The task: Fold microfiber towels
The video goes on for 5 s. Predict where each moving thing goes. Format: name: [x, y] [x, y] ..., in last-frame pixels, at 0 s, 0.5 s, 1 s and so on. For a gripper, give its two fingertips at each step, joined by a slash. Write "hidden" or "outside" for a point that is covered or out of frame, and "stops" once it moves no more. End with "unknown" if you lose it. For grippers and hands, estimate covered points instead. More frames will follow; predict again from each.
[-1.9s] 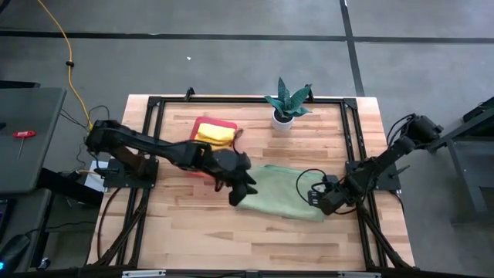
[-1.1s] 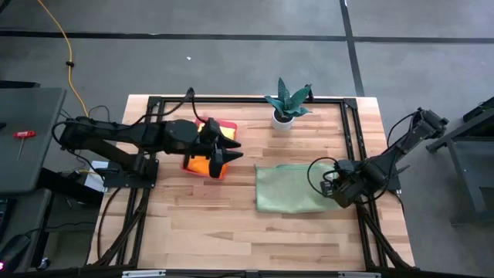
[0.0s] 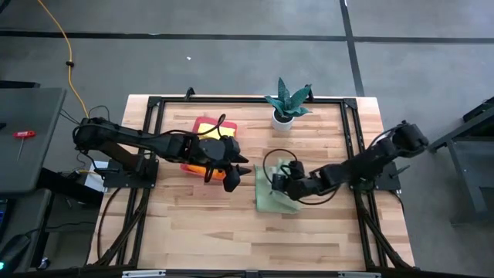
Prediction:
green microfiber towel: [279, 186] [278, 188] [278, 188] [278, 188] [278, 188] [281, 187] [295, 184] [310, 182] [300, 185] [292, 186] [292, 186]
robot's right gripper: [274, 184]/[274, 184] [268, 190]/[268, 190] [265, 191]/[267, 191] [289, 179]/[298, 177] [294, 192]/[303, 193] [292, 193]/[299, 194] [317, 185]/[317, 185] [320, 181]/[320, 181] [304, 189]/[304, 189] [290, 194]/[290, 194] [286, 189]/[293, 189]

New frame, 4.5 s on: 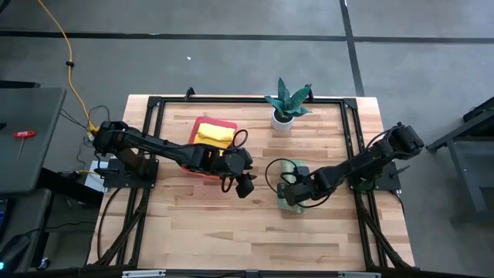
green microfiber towel: [292, 186] [292, 186] [292, 187] [293, 187] [292, 187] [290, 186] [288, 186] [288, 186] [281, 188] stops
robot's left gripper: [252, 169]/[256, 177] [252, 170]/[256, 178] [248, 165]/[249, 174] [237, 149]/[238, 159] [236, 149]/[238, 159] [236, 150]/[237, 160] [236, 150]/[237, 159] [248, 158]/[251, 167] [248, 171]/[251, 180] [256, 174]/[260, 182] [263, 191]/[272, 195]
robot's right gripper: [290, 194]/[290, 194] [286, 189]/[293, 189] [309, 182]/[319, 180] [302, 199]/[310, 198] [303, 207]/[304, 207] [289, 204]/[289, 204] [292, 198]/[293, 198] [306, 182]/[307, 182] [295, 177]/[295, 177] [294, 172]/[294, 172] [311, 164]/[311, 164]

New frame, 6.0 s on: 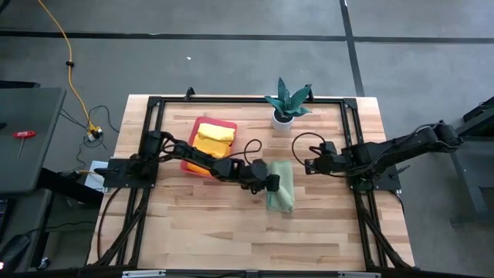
green microfiber towel: [280, 187] [280, 187] [280, 187] [277, 182] [258, 156] [229, 115] [220, 124] [211, 132] [207, 143] [207, 150] [205, 153]
robot's left gripper: [270, 186]/[279, 187] [267, 185]/[276, 185] [269, 185]/[274, 185] [270, 180]/[270, 180] [258, 155]/[258, 155] [227, 113]/[227, 113] [192, 119]/[192, 119] [201, 135]/[201, 135] [200, 144]/[200, 144] [201, 144]/[201, 144] [201, 154]/[201, 154]
robot's right gripper: [310, 167]/[310, 167] [299, 171]/[299, 171] [290, 174]/[290, 174] [290, 175]/[290, 175] [290, 175]/[290, 175] stops

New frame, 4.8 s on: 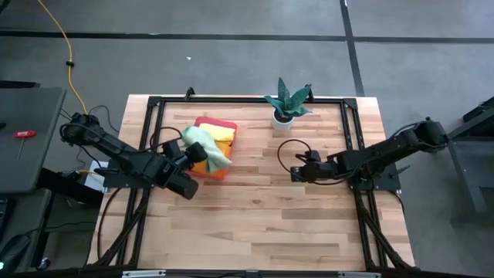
green microfiber towel: [207, 148] [202, 160] [199, 141] [194, 125] [191, 117] [200, 126] [203, 120] [206, 121] [205, 141] [205, 149] [206, 145]
robot's left gripper: [202, 147]/[202, 147] [198, 157]/[198, 157] [195, 140]/[195, 140] [192, 124]/[193, 124] [200, 115]/[200, 115] [201, 136]/[201, 136] [200, 117]/[200, 117] [208, 114]/[208, 114] [204, 138]/[204, 138] [205, 151]/[205, 151] [207, 147]/[207, 147]
robot's right gripper: [294, 177]/[294, 177] [294, 172]/[294, 172] [292, 171]/[292, 171] [290, 171]/[290, 171] [288, 171]/[288, 171] [287, 165]/[287, 165] stops

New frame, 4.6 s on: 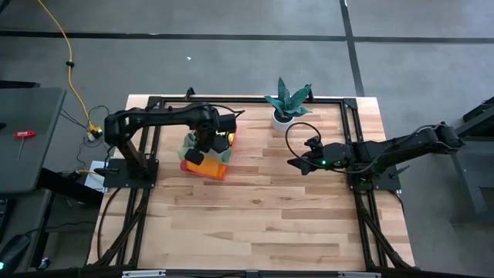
green microfiber towel: [205, 150] [206, 144] [211, 139] stops
robot's left gripper: [205, 150]/[205, 150] [208, 147]/[208, 147] [216, 135]/[216, 135] [220, 129]/[217, 133] [221, 117]/[216, 126] [227, 106]/[225, 115] [204, 125]/[204, 125] [190, 153]/[190, 153] [197, 130]/[197, 130] [198, 129]/[198, 129] [200, 133]/[200, 133]

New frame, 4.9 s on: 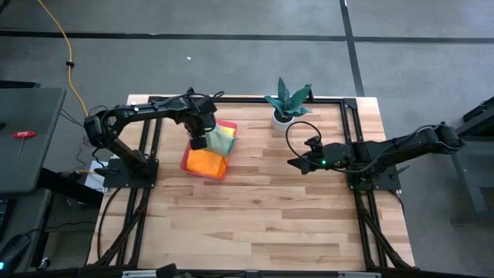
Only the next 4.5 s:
robot's left gripper: [201, 134]/[201, 134] [205, 118]/[205, 118] [215, 155]/[215, 155] [222, 161]/[222, 161] [225, 153]/[225, 153] [230, 140]/[230, 140] [232, 154]/[232, 154] [220, 135]/[220, 135] [191, 117]/[191, 117] [190, 127]/[190, 127]

